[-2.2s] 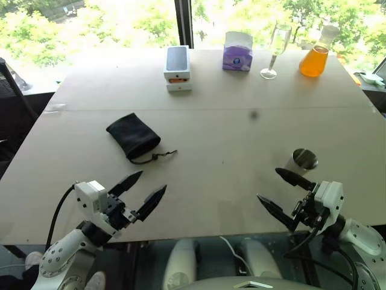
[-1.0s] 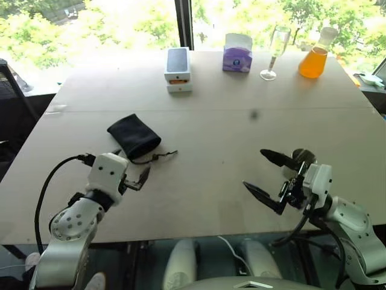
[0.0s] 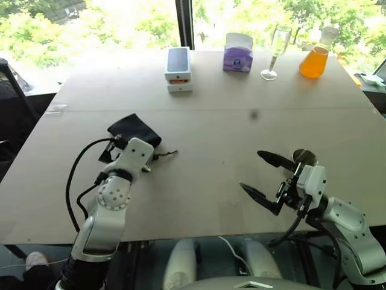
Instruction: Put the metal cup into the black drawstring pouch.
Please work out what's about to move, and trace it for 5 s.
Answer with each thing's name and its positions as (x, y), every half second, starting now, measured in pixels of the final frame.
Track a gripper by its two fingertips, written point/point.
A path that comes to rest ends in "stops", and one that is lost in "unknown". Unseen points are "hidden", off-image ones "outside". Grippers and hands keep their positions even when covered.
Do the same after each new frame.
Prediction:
black drawstring pouch: (134, 137) (134, 137) (136, 137) (159, 138) (178, 141) (180, 140) (183, 138) (186, 137) (191, 127) (195, 118) (198, 108)
metal cup: (300, 163) (300, 163) (300, 163) (300, 163) (300, 165) (303, 165) (257, 151) (210, 137) (205, 133) (202, 131) hidden
left gripper: (119, 140)/(151, 154) (126, 134)/(150, 149) (143, 139)/(149, 145) (165, 140)/(168, 144) (182, 144)/(183, 148) (183, 145)/(185, 149) (190, 142)/(191, 145) (196, 138)/(196, 141) (204, 128)/(204, 132) (211, 118)/(211, 122) (216, 108)/(216, 112)
right gripper: (257, 152)/(239, 182) (257, 153)/(240, 183) (257, 151)/(240, 181) (267, 142)/(249, 174) (295, 154)/(282, 181) (300, 159)/(293, 172) (254, 146)/(248, 155) (206, 132)/(203, 139) (203, 129)/(198, 136) (202, 124)/(196, 131) (203, 114)/(196, 121)

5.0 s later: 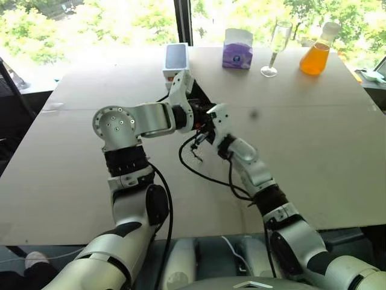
black drawstring pouch: (198, 108) (197, 110) (196, 114) (194, 118) (197, 115) (192, 130) (192, 140) (196, 135) (192, 129) (193, 126) (197, 129)
left gripper: (216, 108)/(216, 112) (216, 109)/(217, 113) (216, 112)/(216, 115) (215, 114)/(216, 118) (218, 107)/(220, 111) (212, 123)/(214, 127) (206, 132)/(207, 136) (203, 124)/(204, 127) (198, 117)/(200, 120) (197, 112)/(198, 116) (202, 115)/(204, 118)
right gripper: (203, 114)/(196, 121) (203, 115)/(197, 122) (202, 117)/(196, 124) (201, 119)/(195, 126) (205, 116)/(199, 123) (197, 130)/(192, 137) (196, 139)/(190, 147) (212, 133)/(204, 144) (217, 137)/(206, 150) (203, 149)/(196, 156) (249, 124)/(247, 127)

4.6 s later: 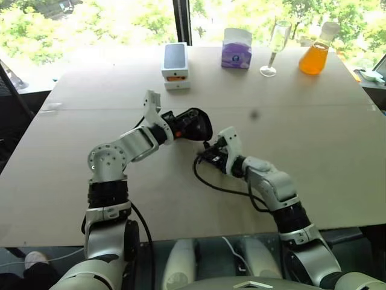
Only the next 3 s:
black drawstring pouch: (193, 125) (198, 130) (221, 122) (217, 124) (213, 126) (210, 129) (204, 135)
left gripper: (197, 112)/(198, 115) (204, 115)/(206, 119) (236, 100)/(247, 112) (243, 102)/(251, 111) (250, 105)/(254, 109) (216, 126)/(224, 133) (186, 141)/(199, 152)
right gripper: (202, 150)/(198, 154) (261, 118)/(259, 121) (258, 86)/(258, 92) (254, 86)/(254, 92) (250, 86)/(250, 92) (282, 110)/(274, 121) (300, 151)/(285, 168)

